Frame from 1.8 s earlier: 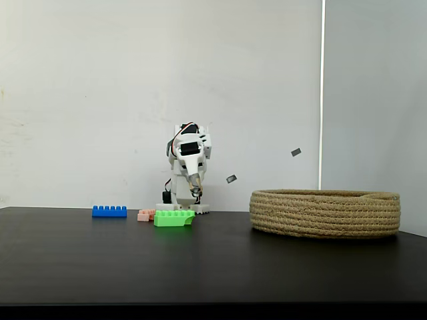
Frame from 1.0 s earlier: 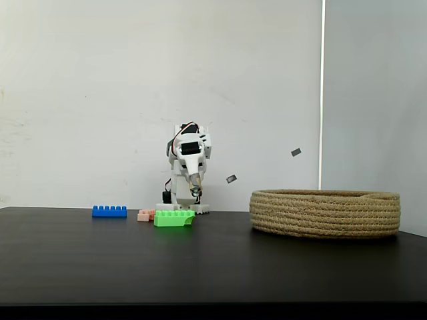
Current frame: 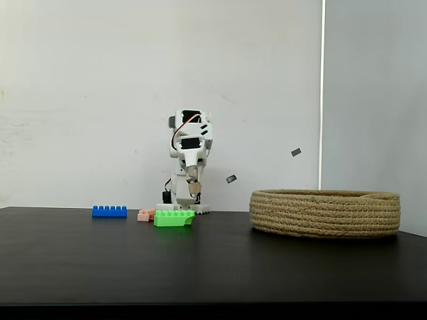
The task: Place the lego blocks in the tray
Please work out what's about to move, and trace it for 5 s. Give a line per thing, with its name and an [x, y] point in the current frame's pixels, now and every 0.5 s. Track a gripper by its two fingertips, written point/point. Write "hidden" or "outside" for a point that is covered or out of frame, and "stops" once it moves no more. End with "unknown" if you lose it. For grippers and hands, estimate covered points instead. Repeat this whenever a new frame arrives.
green lego block: [173, 218] [173, 218] [173, 217] [196, 192] [253, 158] [288, 164] hidden hidden hidden hidden hidden
gripper: [201, 193]/[177, 196] [187, 218]/[154, 218] [185, 236]/[152, 235] [195, 217]/[184, 217] [280, 160]/[270, 162] [307, 168]/[283, 178] [255, 176]/[213, 184] [177, 187]/[135, 187] [157, 201]/[137, 205] [157, 216]/[146, 221] [163, 225]/[150, 232]

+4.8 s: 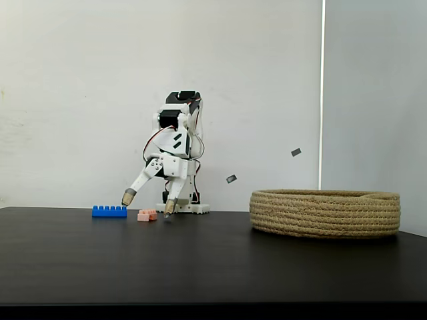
pink lego block: [147, 215] [149, 215] [151, 215] [153, 215] [161, 207] [205, 154] hidden hidden hidden hidden hidden
gripper: [163, 223]/[151, 229] [160, 222]/[149, 230] [159, 224]/[154, 229] [159, 223]/[155, 228] [165, 213]/[161, 217] [216, 152]/[209, 158] [302, 127]/[292, 134] [307, 145]/[275, 166] [219, 178]/[178, 182] [146, 199]/[106, 197] [121, 208]/[80, 204]

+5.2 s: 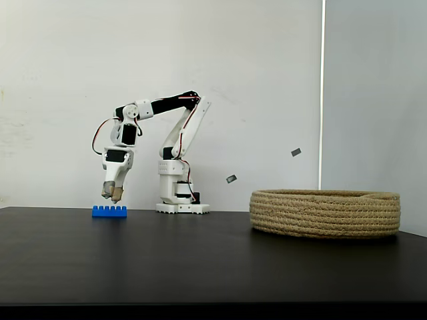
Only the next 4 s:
blue lego block: [109, 212] [110, 212] [148, 192] [241, 145] hidden hidden hidden hidden hidden
gripper: [112, 212]/[71, 207] [106, 229]/[70, 226] [125, 211]/[116, 211] [244, 145]/[234, 147] [304, 150]/[285, 155] [287, 148]/[271, 152] [220, 166]/[220, 166] [190, 191]/[190, 191] [191, 194]/[191, 194]

